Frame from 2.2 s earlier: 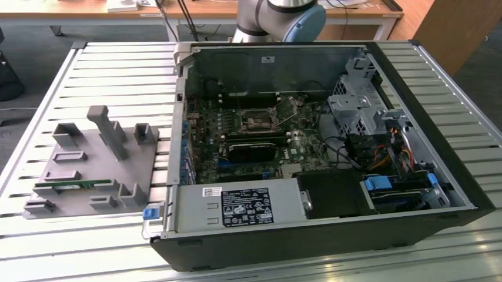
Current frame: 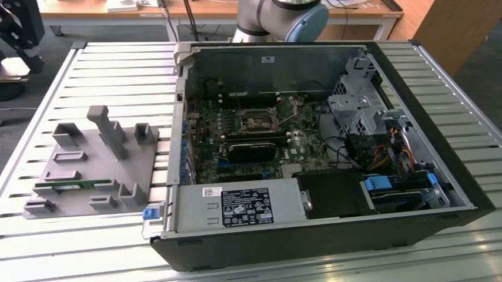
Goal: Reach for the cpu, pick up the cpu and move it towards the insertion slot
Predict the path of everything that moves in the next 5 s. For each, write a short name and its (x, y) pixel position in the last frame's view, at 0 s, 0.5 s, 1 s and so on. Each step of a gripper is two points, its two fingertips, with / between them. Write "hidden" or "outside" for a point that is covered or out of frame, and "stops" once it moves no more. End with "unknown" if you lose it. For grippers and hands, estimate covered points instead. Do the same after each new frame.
square silver CPU: (10, 69) (27, 69) (45, 68) (62, 68) (79, 67) (93, 67) (106, 67) (119, 67) (132, 66) (145, 66) (158, 65)
black two-finger gripper: (0, 70)/(37, 69) (15, 70)/(53, 69) (31, 70)/(69, 69) (46, 70)/(85, 68) (61, 70)/(101, 68) (75, 69)/(115, 68) (89, 69)/(128, 67) (102, 69)/(140, 67) (115, 69)/(153, 67) (128, 68)/(165, 67) (140, 67)/(178, 67)

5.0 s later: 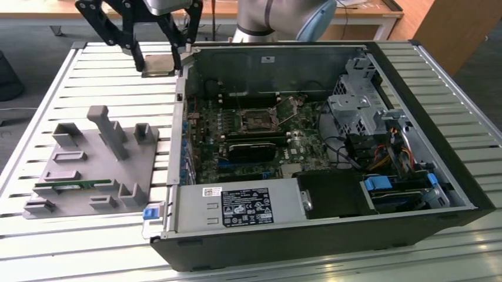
square silver CPU: (158, 65) (172, 64) (185, 62) (199, 61) (208, 58) (214, 55) (220, 52) (226, 49) (232, 47) (239, 45) (246, 44)
black two-finger gripper: (140, 67)/(178, 67) (154, 66)/(191, 65) (168, 65)/(204, 64) (181, 64)/(217, 62) (191, 62)/(226, 60) (197, 59)/(231, 57) (204, 56)/(237, 54) (210, 52)/(243, 51) (216, 50)/(249, 49) (224, 48)/(256, 46) (231, 46)/(262, 45)

